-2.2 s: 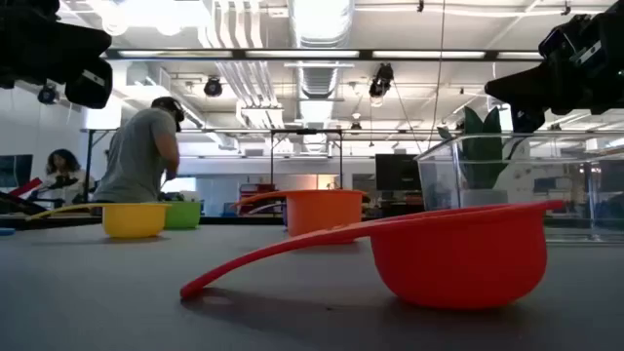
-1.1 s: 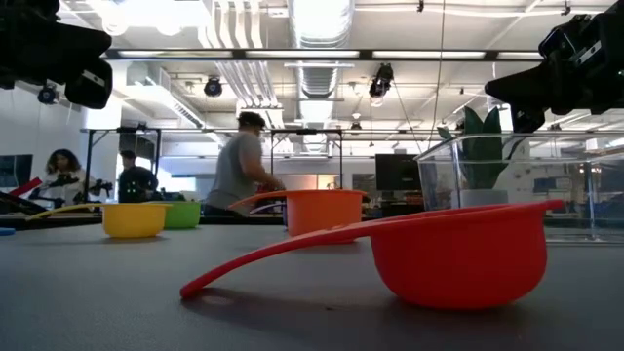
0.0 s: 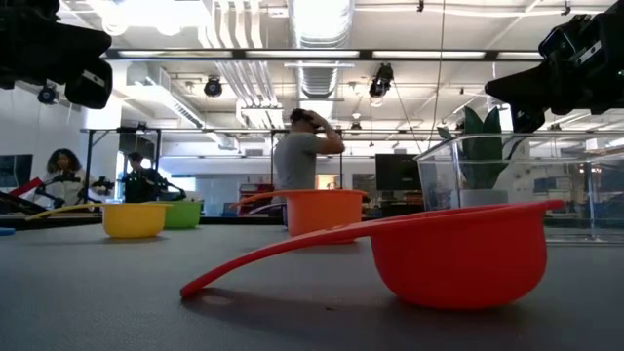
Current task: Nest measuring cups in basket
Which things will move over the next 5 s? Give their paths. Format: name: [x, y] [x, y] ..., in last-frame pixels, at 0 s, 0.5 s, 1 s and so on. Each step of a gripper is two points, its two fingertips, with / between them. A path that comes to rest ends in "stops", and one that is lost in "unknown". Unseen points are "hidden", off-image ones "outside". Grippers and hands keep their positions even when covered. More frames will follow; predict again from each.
robot's right gripper: [484, 108]/[484, 108] [484, 108]/[484, 108] [484, 108]/[484, 108] [484, 108]/[484, 108] [484, 108]/[484, 108] [484, 108]/[484, 108] [484, 108]/[484, 108] [484, 108]/[484, 108] [484, 108]/[484, 108] [484, 108]/[484, 108] [482, 80]/[482, 80]

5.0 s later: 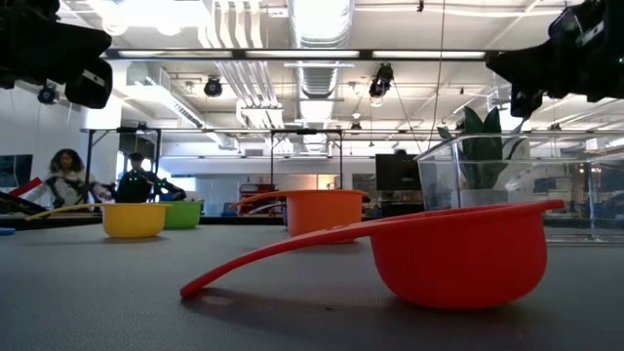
robot's left gripper: [106, 41]/[106, 41] [106, 41]/[106, 41] [106, 41]/[106, 41] [106, 41]/[106, 41] [106, 41]/[106, 41] [106, 41]/[106, 41] [118, 45]/[118, 45] [132, 33]/[132, 29] [146, 68]/[152, 63] [207, 127]/[214, 126] [250, 162]/[258, 163]
robot's right gripper: [482, 80]/[482, 80] [486, 34]/[486, 34] [458, 48]/[457, 48] [418, 30]/[418, 30] [421, 17]/[421, 17] [423, 14]/[423, 15] [423, 13]/[423, 13] [421, 16]/[421, 16] stops

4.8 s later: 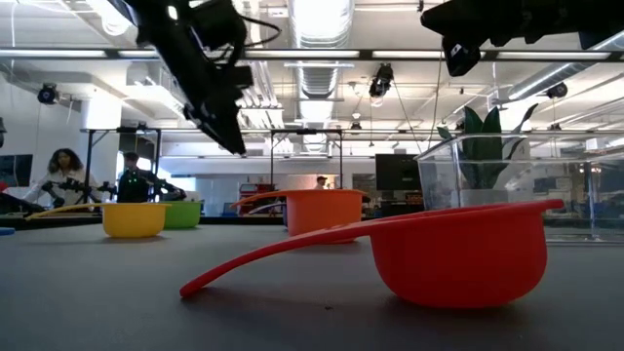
robot's left gripper: [236, 153]/[243, 154] [251, 162]/[258, 163] [205, 153]/[213, 151] [195, 157]/[203, 153] [199, 152]/[210, 148] [217, 175]/[227, 174] [189, 181]/[200, 185] [194, 184]/[205, 187] [211, 180]/[221, 179] [232, 169]/[239, 163] [237, 165]/[246, 158]

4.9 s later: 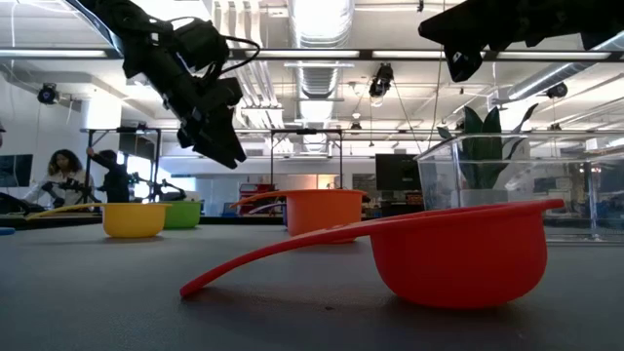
green measuring cup: [178, 214] [178, 214] [178, 214] [178, 214] [178, 214] [178, 214] [178, 214] [178, 214] [178, 214] [180, 209] [185, 188]
robot's left gripper: [234, 167]/[242, 160] [238, 167]/[247, 162] [264, 194]/[276, 191] [262, 203]/[276, 205] [263, 222]/[275, 225] [264, 226]/[273, 227] [243, 205]/[253, 206] [186, 179]/[197, 183] [166, 190]/[179, 197] [172, 212]/[179, 218] [199, 187]/[199, 187]

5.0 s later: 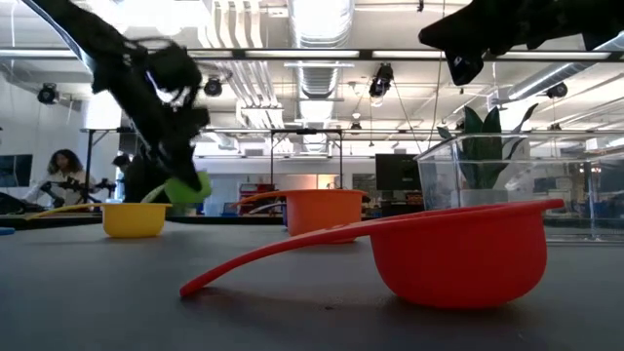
green measuring cup: [185, 188] [230, 156] [275, 124] [301, 138] [319, 164] [321, 188] [323, 208] stops
purple measuring cup: [297, 214] [297, 214] [297, 214] [297, 214] [297, 214] [297, 214] [297, 214] [297, 214] [297, 214] [300, 214] [304, 200]
robot's left gripper: [199, 187]/[199, 187] [236, 102]/[236, 102] [285, 112]/[285, 112] [307, 136]/[307, 136] [321, 156]/[317, 157] [307, 140]/[295, 142] [264, 147]/[269, 147] [275, 185]/[284, 186] [270, 206]/[279, 211] [269, 216]/[273, 219] [270, 205]/[273, 207]

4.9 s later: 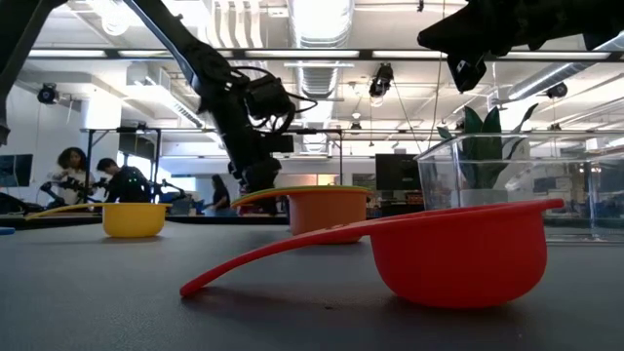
purple measuring cup: [303, 212] [307, 154] [307, 116] [305, 108] [302, 99] [302, 86] [304, 127] [309, 150] [313, 169] [326, 204] [326, 204]
robot's left gripper: [270, 210]/[273, 212] [271, 162]/[273, 161] [265, 134]/[264, 130] [258, 129]/[256, 124] [256, 123]/[252, 116] [255, 110]/[249, 101] [256, 148]/[253, 145] [269, 152]/[268, 151] [265, 178]/[264, 180] [256, 159]/[254, 159] [165, 155]/[161, 149]
robot's right gripper: [418, 38]/[418, 38] [418, 43]/[418, 43] [418, 43]/[418, 43] [420, 51]/[420, 51] stops

